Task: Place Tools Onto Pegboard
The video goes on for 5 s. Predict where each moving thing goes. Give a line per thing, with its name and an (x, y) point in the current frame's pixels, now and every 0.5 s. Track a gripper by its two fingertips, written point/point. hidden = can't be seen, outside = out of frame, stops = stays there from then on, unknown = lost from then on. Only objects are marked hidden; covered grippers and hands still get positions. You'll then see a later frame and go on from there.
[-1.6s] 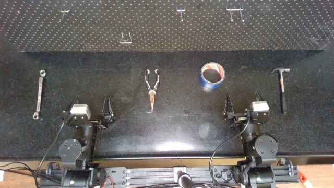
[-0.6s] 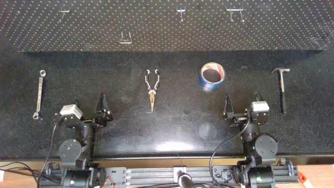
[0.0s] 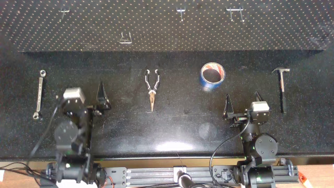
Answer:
silver ring wrench: (40, 95) (40, 95) (40, 95) (40, 95) (40, 95) (39, 95) (39, 95) (42, 88) (50, 72) (58, 55) (64, 59)
left gripper: (69, 88)/(101, 80) (43, 101)/(72, 96) (17, 114)/(43, 111) (18, 109)/(43, 107) (26, 102)/(48, 100) (30, 100)/(45, 99) (34, 99)/(43, 99) (41, 94)/(45, 93) (50, 81)/(54, 80) (59, 68)/(63, 67) (64, 69)/(68, 69)

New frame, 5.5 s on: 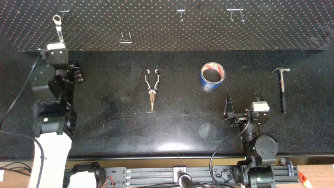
silver ring wrench: (62, 43) (62, 42) (65, 42) (74, 30) stops
left gripper: (61, 54)/(65, 53) (62, 52)/(66, 51) (65, 51)/(69, 50) (63, 73)/(94, 70) (92, 85)/(121, 81) (122, 97)/(148, 92) (140, 101)/(164, 96) (140, 92)/(164, 89) (140, 84)/(164, 83) stops

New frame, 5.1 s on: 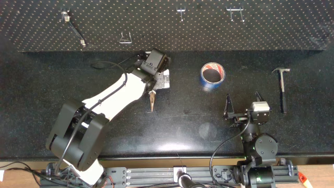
needle-nose pliers: (152, 89) (152, 89) (152, 89) (152, 89) (133, 88) hidden hidden hidden (124, 37) stops
left gripper: (142, 84)/(165, 83) (144, 83)/(162, 82) (145, 83)/(160, 82) (147, 83)/(157, 81) (125, 81)/(135, 79) (104, 49)/(115, 46) (108, 30)/(119, 27) (105, 28)/(126, 25) (73, 53)/(106, 45) (57, 97)/(86, 88) (69, 98)/(100, 93)

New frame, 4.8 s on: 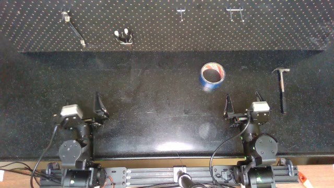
blue tape roll: (212, 75) (212, 75) (212, 75) (212, 75) (212, 75) (212, 75) (212, 76) (214, 81) (188, 28) (182, 19) (182, 20)
left gripper: (67, 100)/(97, 91) (73, 96)/(104, 95) (75, 96)/(106, 95) stops
right gripper: (228, 93)/(257, 91) (228, 93)/(257, 91) (228, 93)/(257, 91) (214, 90)/(243, 88) (193, 84)/(220, 83) (192, 81)/(218, 79) (193, 81)/(215, 79) (201, 81)/(206, 80) (183, 40)/(187, 38) (172, 30)/(175, 28) (213, 52)/(230, 52)

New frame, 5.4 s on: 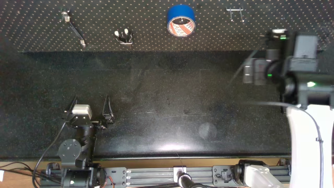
claw hammer with black handle: (282, 89) (282, 89) (282, 89) (282, 89) (282, 89) (282, 89) (282, 89) (282, 89) (282, 89) (286, 82) (292, 71)
right gripper: (245, 70)/(273, 71) (282, 83)/(305, 86) (275, 90)/(296, 90) (271, 94)/(292, 93) (272, 96)/(293, 96) (272, 98)/(293, 97) (270, 97)/(292, 96) (276, 97)/(287, 95) (280, 96)/(285, 96) (283, 91)/(288, 91) (289, 83)/(294, 83)

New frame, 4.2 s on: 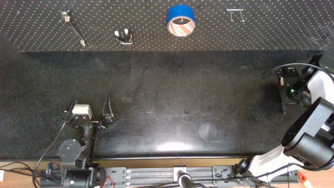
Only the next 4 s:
claw hammer with black handle: (282, 89) (289, 78) (275, 55) (244, 32) (235, 31) (234, 27) stops
right gripper: (280, 96)/(285, 96) (285, 88)/(290, 87) (271, 68)/(277, 68) (241, 46)/(246, 46) (230, 46)/(241, 46) (224, 51)/(248, 48) (226, 76)/(256, 67) (238, 90)/(264, 95) (231, 92)/(258, 92)

